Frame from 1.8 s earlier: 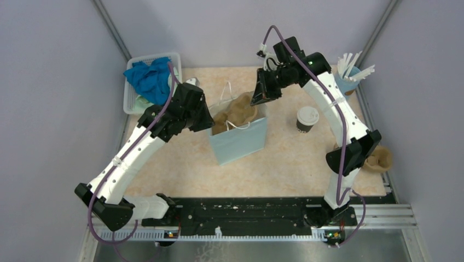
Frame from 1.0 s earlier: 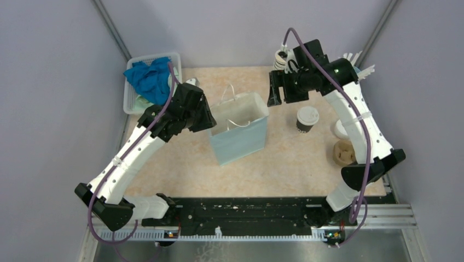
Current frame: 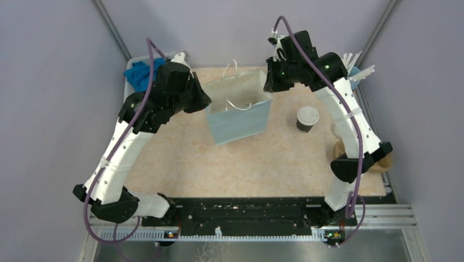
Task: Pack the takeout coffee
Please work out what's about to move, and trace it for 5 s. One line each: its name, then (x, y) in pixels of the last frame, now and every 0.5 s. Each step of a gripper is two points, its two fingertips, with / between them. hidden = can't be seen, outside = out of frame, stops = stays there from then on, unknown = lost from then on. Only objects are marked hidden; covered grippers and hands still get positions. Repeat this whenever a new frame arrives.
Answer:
light blue paper bag: (238, 107) (238, 115) (239, 123) (239, 130) stops
robot's left gripper: (210, 100)/(210, 100) (198, 119)/(215, 114) (200, 121)/(215, 117) (202, 122)/(216, 120) (203, 118)/(216, 118) (201, 115)/(217, 117) (201, 114)/(217, 116) (200, 114)/(216, 116) (199, 114)/(216, 116) (198, 115)/(215, 115) (204, 114)/(215, 114)
robot's right gripper: (264, 89)/(264, 89) (260, 102)/(277, 99) (278, 105)/(299, 102) (300, 108)/(325, 108) (297, 113)/(319, 114) (298, 114)/(320, 114) (300, 114)/(319, 113) (300, 114)/(319, 113) (301, 114)/(317, 113) (303, 112)/(320, 112) (302, 109)/(319, 110)

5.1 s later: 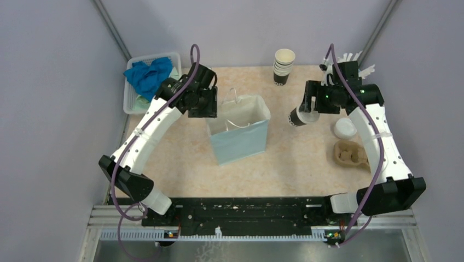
light blue paper bag: (239, 130) (238, 129) (235, 121) (230, 115) (226, 121) (228, 119) (229, 120) (229, 125) (229, 130) stops
brown cardboard cup carrier: hidden hidden hidden (231, 115) (226, 119) (227, 121) (228, 124) (229, 126) (230, 128) stops
black coffee cup with white lid: (303, 115) (299, 118) (294, 104) (283, 97) (269, 104) (259, 109) (252, 113) hidden hidden hidden hidden
robot's left gripper: (202, 116)/(214, 116) (202, 119)/(206, 119) (210, 97)/(210, 97) (213, 87)/(213, 87) (204, 92)/(204, 92) (199, 107)/(199, 107) (201, 112)/(201, 112) (200, 119)/(200, 119) (203, 118)/(203, 118) (205, 123)/(205, 123) (205, 125)/(205, 125)
robot's right gripper: (301, 110)/(319, 111) (299, 114)/(316, 114) (292, 100)/(308, 100) (283, 95)/(300, 93) (271, 103)/(285, 96) (266, 112)/(277, 102) (255, 124)/(264, 110) (252, 127)/(261, 111) (243, 138)/(248, 122) stops

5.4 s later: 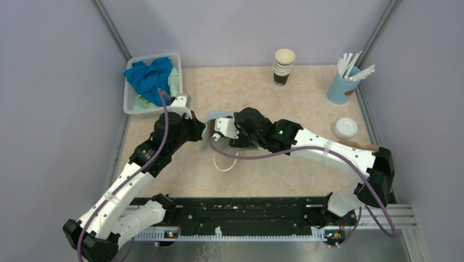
robot's left gripper: (205, 125)/(205, 125) (206, 125)/(206, 125) (207, 127)/(207, 127) (207, 130)/(207, 130) (207, 132)/(207, 132) (207, 131)/(207, 131) (207, 131)/(207, 131) (207, 129)/(207, 129) (206, 130)/(206, 130) (207, 130)/(207, 130) (212, 134)/(212, 134)
robot's right gripper: (246, 135)/(248, 120) (249, 133)/(252, 117) (246, 135)/(247, 120) (244, 130)/(246, 116) (244, 127)/(246, 113) (242, 126)/(245, 112) (243, 128)/(245, 114) (239, 127)/(240, 113) (236, 127)/(236, 113) (235, 128)/(235, 114) (241, 132)/(241, 118)

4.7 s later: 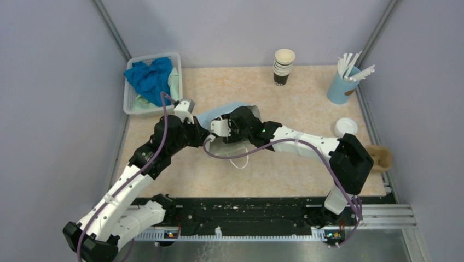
light blue paper bag: (230, 130) (231, 132) (231, 132) (230, 132) (236, 138) (242, 147) (243, 144) (244, 148) (243, 147) (242, 146) (238, 144)
brown cardboard cup carrier: hidden hidden hidden (231, 131) (236, 140) (239, 151) (245, 149) (245, 151) (244, 152) (244, 150) (244, 146)
robot's left gripper: (209, 132)/(209, 132) (210, 135)/(210, 135) (209, 136)/(209, 136) (208, 136)/(208, 136) (213, 133)/(213, 133) (212, 137)/(212, 137) (213, 134)/(213, 134) (218, 129)/(218, 129) (216, 126)/(216, 126) (214, 124)/(214, 124) (212, 124)/(212, 124)
robot's right gripper: (237, 129)/(237, 115) (240, 132)/(241, 118) (240, 135)/(242, 121) (239, 136)/(241, 122) (246, 142)/(249, 128) (242, 148)/(249, 125) (242, 150)/(251, 126) (239, 159)/(245, 139) (238, 166)/(242, 145) (245, 167)/(248, 149) (248, 170)/(251, 150)

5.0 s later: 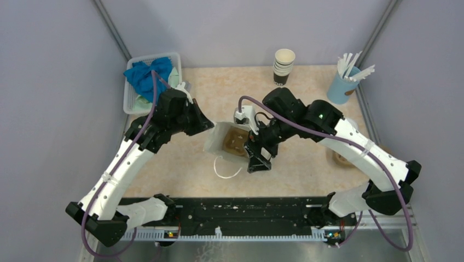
light blue paper bag: (238, 144) (241, 140) (231, 137) (225, 138) (220, 139) stops
brown cardboard cup carrier: (244, 145) (236, 145) (226, 142) hidden hidden hidden hidden hidden hidden hidden hidden
black coffee cup with white lid: (260, 150) (248, 150) (241, 147) (237, 144) (233, 142) stops
white wrapped straw: (351, 69) (351, 69) (351, 69) hidden hidden hidden (350, 69) (349, 70) (349, 69) (349, 62) (319, 57)
robot's left gripper: (212, 124)/(212, 124) (213, 119)/(213, 119) (203, 116)/(203, 116) (200, 118)/(202, 118) (183, 120)/(198, 116) (163, 113)/(188, 112) (172, 95)/(197, 95) (177, 95)/(202, 96) (179, 90)/(203, 92) (170, 92)/(196, 93) (158, 97)/(183, 98)
robot's right gripper: (248, 170)/(251, 151) (240, 171)/(241, 157) (249, 173)/(252, 158) (260, 108)/(283, 94) (307, 68)/(334, 69) (329, 68)/(350, 72) (350, 58)/(364, 63) (359, 49)/(364, 51) (360, 51)/(360, 52) (373, 33)/(373, 33) (327, 24)/(327, 24)

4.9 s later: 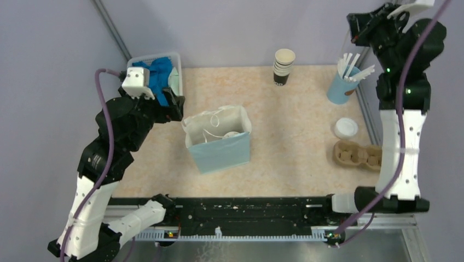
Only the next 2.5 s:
white wrapped straw: (346, 48) (252, 81) (232, 106) (222, 127) hidden hidden
robot's left gripper: (157, 95)/(183, 96) (164, 100)/(189, 100) (161, 96)/(186, 97) (160, 97)/(185, 97) (158, 93)/(184, 93) (149, 81)/(175, 81)
robot's right gripper: (349, 14)/(349, 14) (256, 50)/(256, 50) (223, 78)/(223, 78) (210, 108)/(214, 108) (235, 81)/(256, 79) (338, 61)/(364, 66)

